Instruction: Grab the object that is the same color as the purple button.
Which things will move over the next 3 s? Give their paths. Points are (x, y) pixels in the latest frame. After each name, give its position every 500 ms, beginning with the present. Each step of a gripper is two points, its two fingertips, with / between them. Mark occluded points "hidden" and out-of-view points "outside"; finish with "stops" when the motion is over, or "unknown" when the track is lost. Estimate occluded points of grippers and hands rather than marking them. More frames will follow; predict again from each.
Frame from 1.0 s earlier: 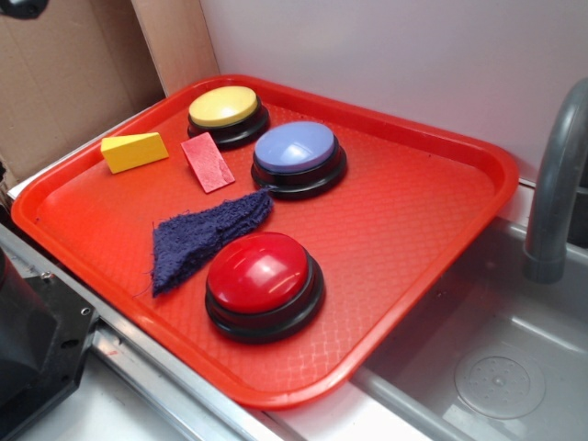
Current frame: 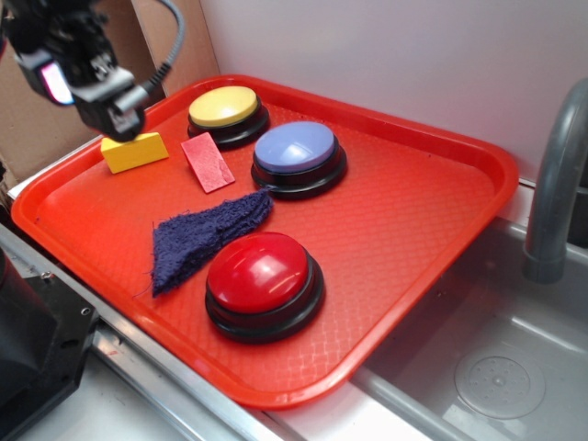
dark purple cloth: (203, 235) (203, 235) (203, 235) (202, 238) (201, 242) (188, 244) (180, 245)
robot's right gripper: (72, 97)/(119, 121) (148, 165)/(206, 188) (185, 189)/(243, 208) (206, 209)/(263, 226) (217, 221)/(266, 236) (220, 227)/(249, 237) (203, 186)/(229, 192)

